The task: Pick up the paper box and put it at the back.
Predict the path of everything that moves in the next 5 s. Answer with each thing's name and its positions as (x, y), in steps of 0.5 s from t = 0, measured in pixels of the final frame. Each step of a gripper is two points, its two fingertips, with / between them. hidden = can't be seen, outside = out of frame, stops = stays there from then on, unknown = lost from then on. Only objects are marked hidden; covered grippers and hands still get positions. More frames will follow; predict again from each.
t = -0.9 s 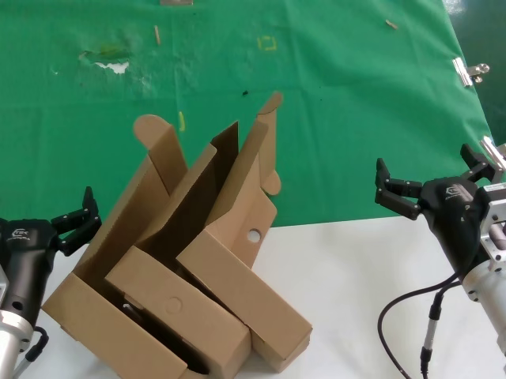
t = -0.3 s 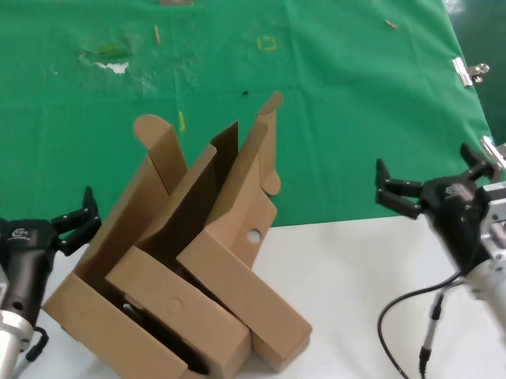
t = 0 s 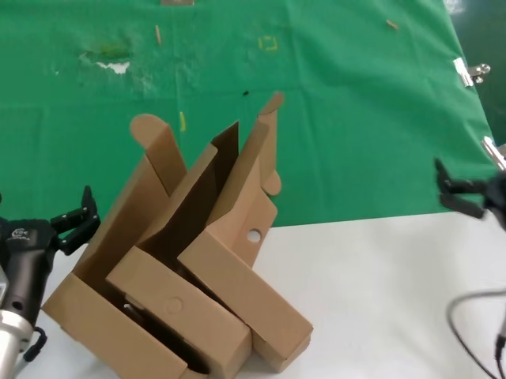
brown cardboard box with hole: (244, 248) (244, 248) (244, 248) (244, 248) (241, 250) (309, 232) (415, 143) (444, 85) (444, 113) (446, 107) (410, 112)
robot's left gripper: outside/(86, 192) (5, 189)/(78, 188) (24, 184)/(63, 183) (36, 181)/(53, 181) (42, 181)/(47, 181) stops
robot's right gripper: (436, 170)/outside (405, 312)/(444, 230) outside/(361, 309) outside/(321, 319) outside/(298, 340) (283, 347)/(289, 331) (349, 236)/(352, 230) (402, 166)/(404, 161) (413, 204)/(413, 200) (411, 208)/(411, 204) (376, 211)/(376, 207)

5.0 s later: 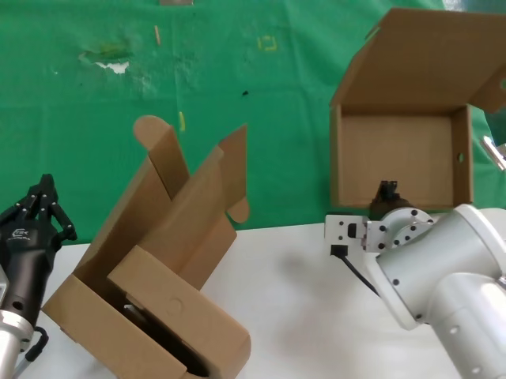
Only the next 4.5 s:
brown cardboard box with hole: (410, 112) (379, 107) (369, 121) stops
robot's left gripper: (42, 181)/(47, 181) (42, 181)/(47, 181) (42, 181)/(47, 181) (42, 181)/(47, 181) (41, 181)/(48, 181) (35, 182)/(54, 181) (27, 183)/(61, 182) (2, 191)/(80, 189) outside/(83, 190) outside/(86, 192)
robot's right gripper: (376, 211)/(376, 207) (365, 206)/(365, 200) (359, 191)/(360, 168) (395, 110)/(413, 48) (409, 37)/outside (352, 66)/outside (321, 84)/(392, 10) (322, 100)/(402, 43) (351, 126)/(434, 93) (378, 156)/(461, 140)

